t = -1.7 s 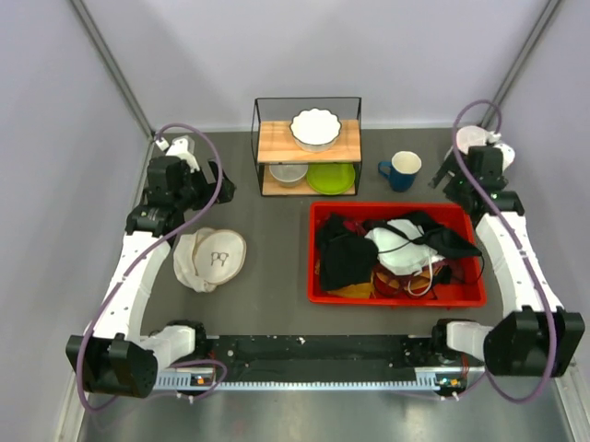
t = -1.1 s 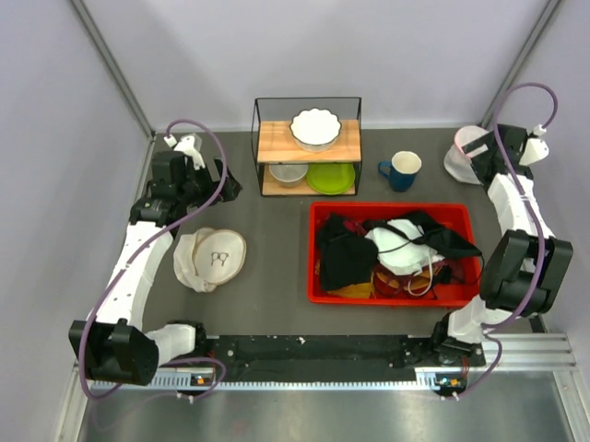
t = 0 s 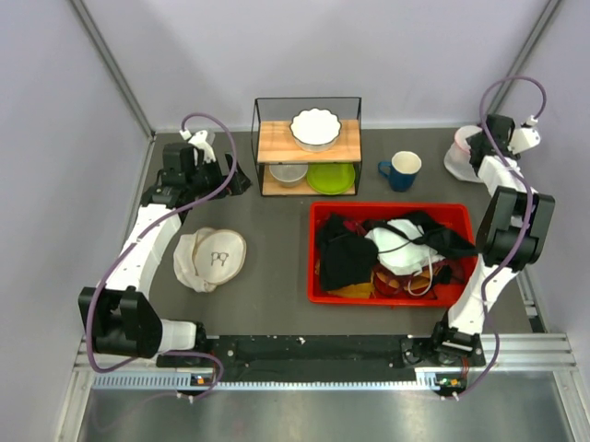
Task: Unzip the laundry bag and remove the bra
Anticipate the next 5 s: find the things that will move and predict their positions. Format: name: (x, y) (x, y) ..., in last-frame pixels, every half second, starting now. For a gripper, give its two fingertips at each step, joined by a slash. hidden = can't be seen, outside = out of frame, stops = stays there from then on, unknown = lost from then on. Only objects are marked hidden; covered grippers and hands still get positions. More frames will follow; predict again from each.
white mesh laundry bag with pink zipper: (472, 155) (470, 154) (477, 157) (466, 145) (437, 140) (362, 178) (295, 228) (293, 242) (291, 242) (282, 236) (274, 240)
robot's left gripper: (224, 187)/(251, 183) (224, 187)/(251, 182) (223, 185)/(250, 181) (221, 184)/(248, 181) (230, 185)/(254, 181) (239, 181)/(260, 179) (235, 179)/(255, 178) (252, 199)/(265, 205) (269, 205)/(274, 213) (267, 210)/(267, 210) (252, 226)/(252, 226)
robot's right gripper: (478, 144)/(486, 161) (477, 150)/(482, 159) (485, 138)/(485, 139) (477, 116)/(477, 116) (449, 116)/(449, 116) (365, 156)/(365, 156) (292, 216)/(292, 216) (296, 230)/(296, 230) (290, 232)/(290, 231) (285, 219)/(286, 215) (297, 194)/(320, 190)

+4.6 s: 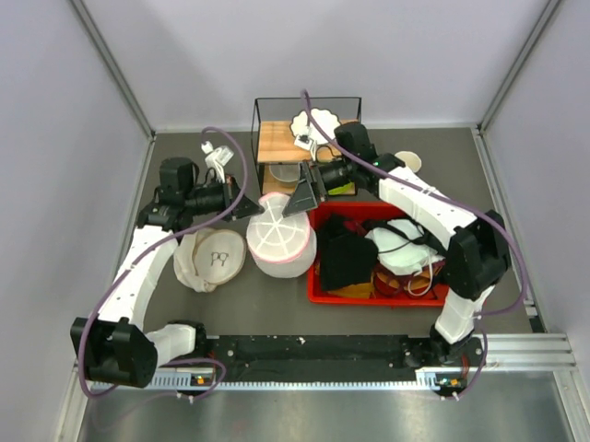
white mesh laundry bag with pink zipper: (281, 236) (273, 240) (264, 239) (262, 238) (264, 236) (276, 225) (283, 240) (269, 237) (253, 239) stops
robot's left gripper: (263, 208)/(263, 208) (250, 229)/(250, 229) (237, 232)/(237, 232) (236, 234)/(236, 234) (238, 245)/(243, 234) (233, 240)/(251, 223) (250, 242)/(260, 230) (245, 230)/(245, 230) (241, 232)/(241, 232) stops
robot's right gripper: (283, 213)/(289, 209) (301, 194)/(326, 192) (289, 233)/(313, 234) (284, 225)/(304, 227) (276, 235)/(276, 235) (283, 223)/(283, 223) (284, 233)/(284, 233) (275, 220)/(281, 219) (296, 223)/(313, 219) (262, 258)/(273, 254) (256, 269)/(268, 265)

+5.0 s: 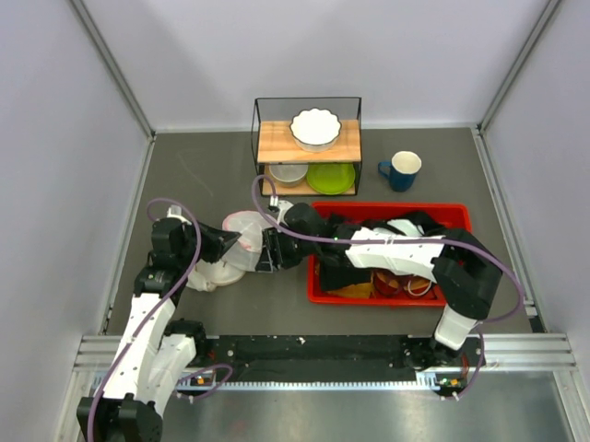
white mesh laundry bag with pink zipper: (251, 240) (251, 240) (251, 240) (252, 240) (267, 241) (274, 239) (272, 239) (273, 238) (278, 235) stops
robot's left gripper: (239, 234)/(239, 234) (238, 234)/(238, 234) (238, 234)/(238, 234) (239, 236)/(239, 236) (252, 225)/(252, 225) (242, 228)/(256, 211) (257, 248)/(265, 234) (259, 231)/(259, 231) (260, 220)/(263, 216) (245, 238)/(261, 220) (263, 243)/(267, 237)
robot's right gripper: (256, 269)/(268, 265) (250, 263)/(261, 259) (257, 259)/(263, 258) (274, 257)/(274, 257) (286, 258)/(286, 258) (277, 260)/(277, 260) (274, 262)/(274, 262) (290, 251)/(290, 251) (279, 259)/(279, 259) (275, 260)/(275, 260) (272, 261)/(272, 261)

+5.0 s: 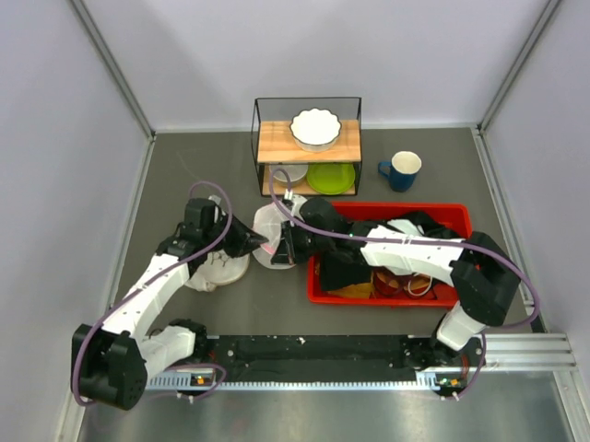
robot's left gripper: (265, 241)/(266, 240) (258, 226)/(258, 226) (244, 224)/(262, 206) (241, 250)/(260, 231) (257, 254)/(267, 243) (256, 229)/(256, 229) (242, 219)/(262, 205) (248, 250)/(263, 236) (269, 236)/(269, 236) (258, 210)/(258, 210) (241, 210)/(256, 201)
robot's right gripper: (272, 261)/(272, 261) (300, 256)/(300, 256) (287, 259)/(287, 259) (286, 264)/(286, 264) (286, 265)/(286, 265) (297, 256)/(297, 256) (283, 258)/(283, 258) (282, 259)/(282, 259) (282, 262)/(283, 262) (297, 248)/(297, 248) (296, 255)/(296, 255)

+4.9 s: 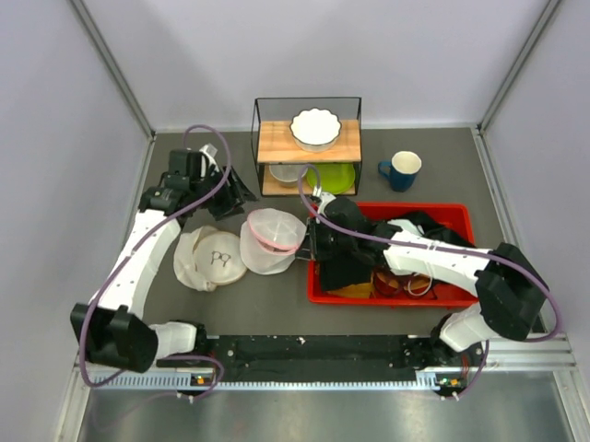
robot's left gripper: (244, 210)/(258, 200) (241, 241)/(256, 230) (259, 254)/(272, 242) (266, 238)/(266, 238) (259, 230)/(259, 230) (259, 217)/(260, 216) (242, 216)/(264, 203) (258, 243)/(270, 235) (257, 223)/(257, 223) (257, 222)/(257, 222) (244, 222)/(244, 222)
robot's right gripper: (296, 254)/(296, 254) (296, 256)/(296, 256) (295, 256)/(295, 256) (298, 252)/(298, 252) (308, 245)/(308, 245) (302, 245)/(302, 245) (293, 248)/(293, 248) (293, 250)/(293, 250) (316, 244)/(316, 244) (319, 245)/(319, 245) (311, 238)/(315, 238)

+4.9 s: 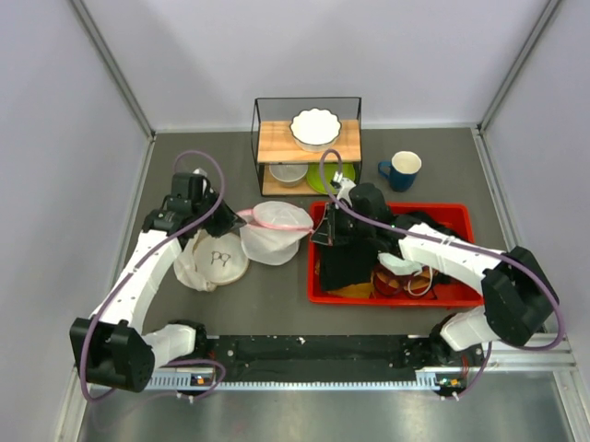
white mesh laundry bag with pink zipper: (274, 232) (273, 241) (273, 246) (273, 246) (273, 246) (273, 246) (260, 236) (255, 233) (259, 231) (261, 222) (260, 217)
pink bra: hidden (261, 237) (261, 237) (261, 237) (264, 237) (265, 237) (252, 240) (246, 246) (249, 247) stops
robot's left gripper: (243, 222)/(243, 222) (251, 245)/(251, 245) (252, 243)/(252, 243) (252, 242)/(252, 242) (252, 240)/(252, 240) (252, 240)/(252, 240) (233, 238)/(255, 222) (223, 181)/(250, 190) (267, 196)/(267, 196) (261, 181)/(261, 181) (258, 176)/(258, 176)
robot's right gripper: (312, 237)/(312, 237) (291, 236)/(315, 226) (260, 234)/(289, 224) (274, 233)/(294, 227) (290, 229)/(306, 226) (293, 235)/(304, 232) (287, 203)/(288, 203) (273, 198)/(273, 197) (280, 194)/(283, 189) (301, 215)/(328, 211) (276, 246)/(298, 245)

